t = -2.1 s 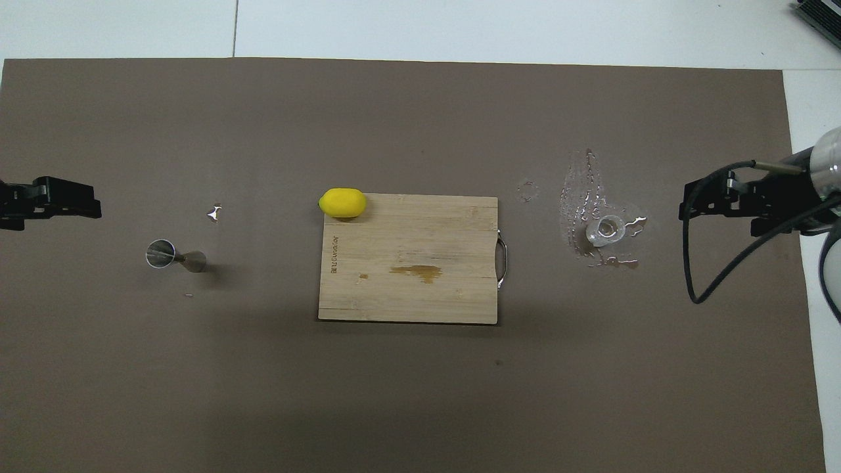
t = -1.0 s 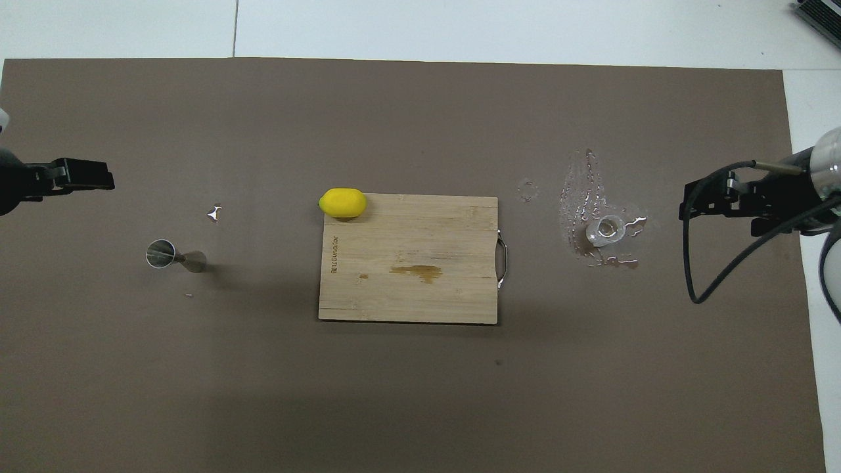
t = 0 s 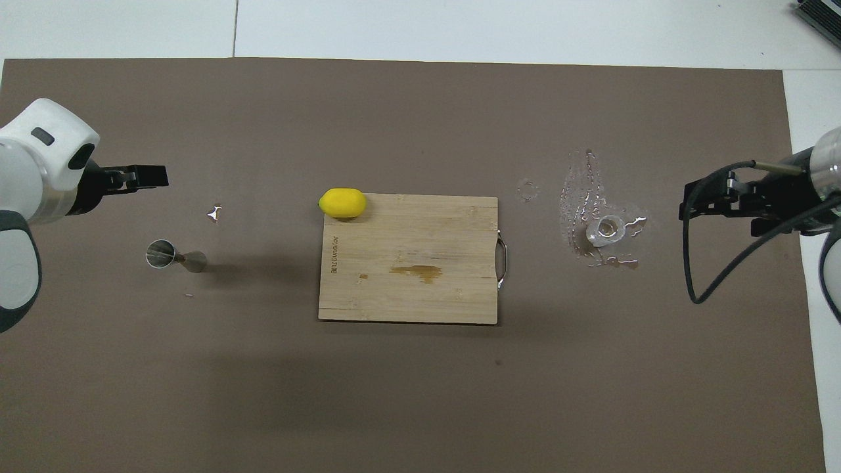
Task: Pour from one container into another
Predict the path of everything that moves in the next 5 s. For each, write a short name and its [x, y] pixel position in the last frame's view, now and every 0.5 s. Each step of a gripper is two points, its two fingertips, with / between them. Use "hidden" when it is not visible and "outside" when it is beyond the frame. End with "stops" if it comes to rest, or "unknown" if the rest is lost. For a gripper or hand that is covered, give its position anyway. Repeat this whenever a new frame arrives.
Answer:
robot's left gripper: [161, 176]/[102, 184] [195, 195]/[137, 200] [273, 230]/[215, 225] [270, 230]/[215, 230] [145, 210]/[106, 212] [114, 220]/[96, 202] [119, 248]/[116, 207] [147, 262]/[141, 211] [151, 281]/[147, 233] [158, 282]/[154, 234] [165, 276]/[159, 231]

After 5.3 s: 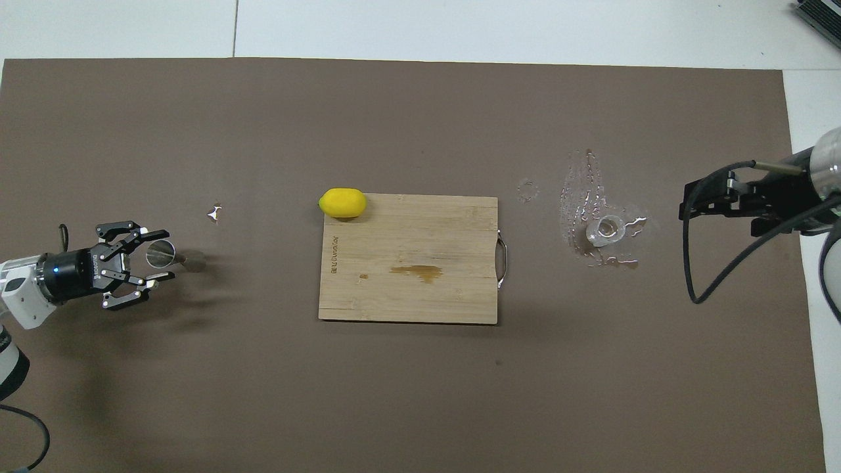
metal jigger: [175, 258] [176, 257] [185, 247] [254, 236] [322, 251] [358, 254] [392, 255] [421, 256] [417, 251] [414, 247] [411, 244]
robot's left gripper: [170, 272]/[165, 234] [172, 265]/[169, 239] [185, 253]/[182, 226] [252, 240]/[253, 212] [327, 260]/[326, 231] [395, 261]/[389, 234] [437, 261]/[426, 234] [437, 260]/[426, 234] [435, 261]/[422, 234] [429, 268]/[407, 221] [408, 248]/[384, 202]

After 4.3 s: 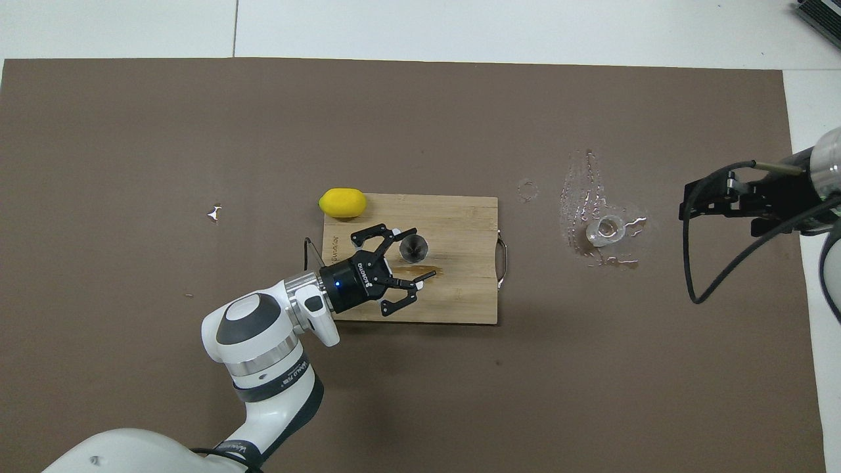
robot's left gripper: [433, 266]/[416, 229] [419, 256]/[395, 210] [388, 245]/[365, 199] [391, 263]/[370, 216] [343, 268]/[328, 217] [259, 287]/[262, 235] [161, 292]/[178, 237] [133, 283]/[139, 223] [109, 280]/[78, 236] [100, 248]/[34, 250] [95, 245]/[28, 251]
robot's right gripper: [749, 227]/[682, 212] [749, 227]/[682, 212] [749, 227]/[682, 212] [749, 227]/[682, 212] [749, 227]/[682, 212] [749, 227]/[682, 212] [749, 227]/[682, 212] [758, 227]/[692, 211] [757, 222]/[694, 202] [739, 209]/[683, 182] [706, 199]/[663, 161]

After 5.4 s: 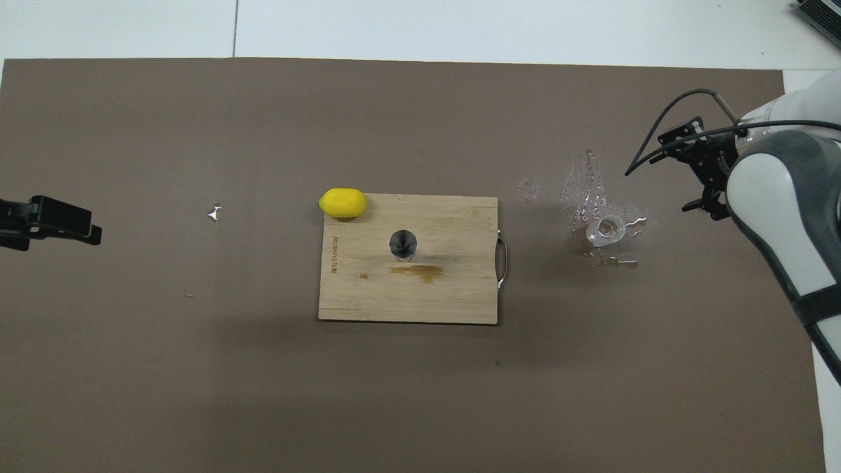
small clear glass: [605, 231] [605, 231] [605, 231] [605, 231] [605, 231] [605, 231] [601, 230] [586, 224] [536, 208] [486, 201] [447, 209]
robot's left gripper: [91, 235]/[22, 241] [100, 231]/[27, 233] [108, 219]/[34, 222] [100, 218]/[27, 224] [98, 212]/[24, 218] stops
robot's right gripper: [675, 206]/[648, 162] [647, 226]/[634, 180] [634, 237]/[627, 192] [623, 248]/[616, 204] [607, 254]/[603, 211] [604, 254]/[600, 214] [597, 244]/[596, 220] [579, 237]/[579, 212] [525, 221]/[528, 196] [477, 216]/[482, 189] [440, 226]/[444, 198]

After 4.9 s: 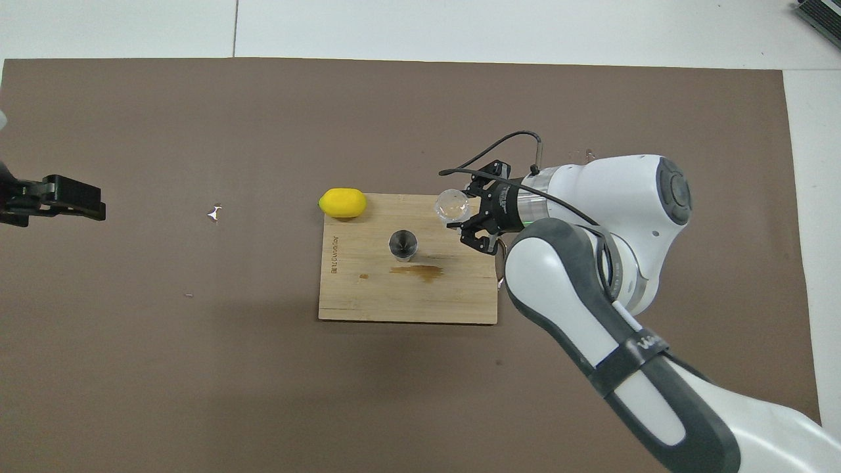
small clear glass: [452, 206] [434, 216] [421, 226] [419, 228] [421, 233] [422, 235] [427, 233] [436, 228] [499, 201] [548, 211] [597, 221]
robot's right gripper: [447, 224]/[451, 197] [435, 229]/[438, 201] [427, 238]/[427, 210] [427, 239]/[425, 211] [432, 241]/[428, 213] [433, 245]/[427, 217] [439, 241]/[437, 213] [442, 239]/[444, 211] [497, 218]/[500, 191] [545, 225]/[546, 200] [591, 234]/[591, 210]

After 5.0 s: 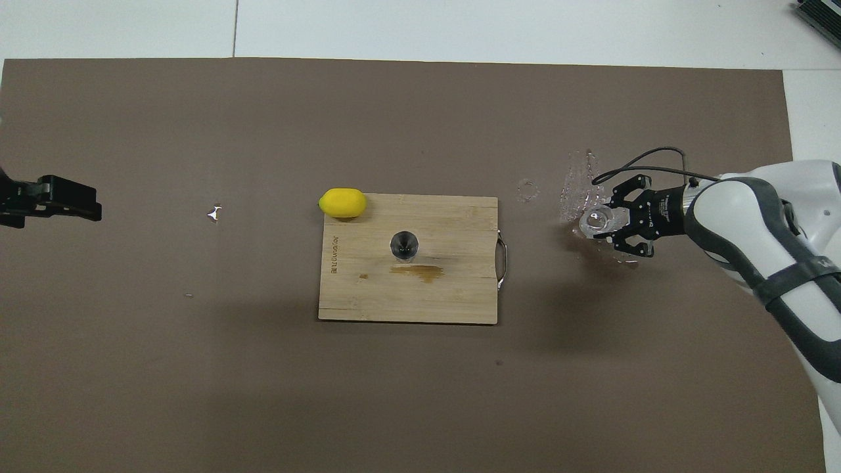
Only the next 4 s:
small clear glass: [597, 221] [612, 230] stops
robot's right gripper: [591, 234]/[591, 210] [608, 242]/[606, 218] [618, 246]/[617, 205] [621, 235]/[616, 186] [617, 243]/[583, 209] [674, 222]/[620, 202] [732, 214]/[666, 198] [738, 215]/[670, 206] [739, 215]/[670, 206]

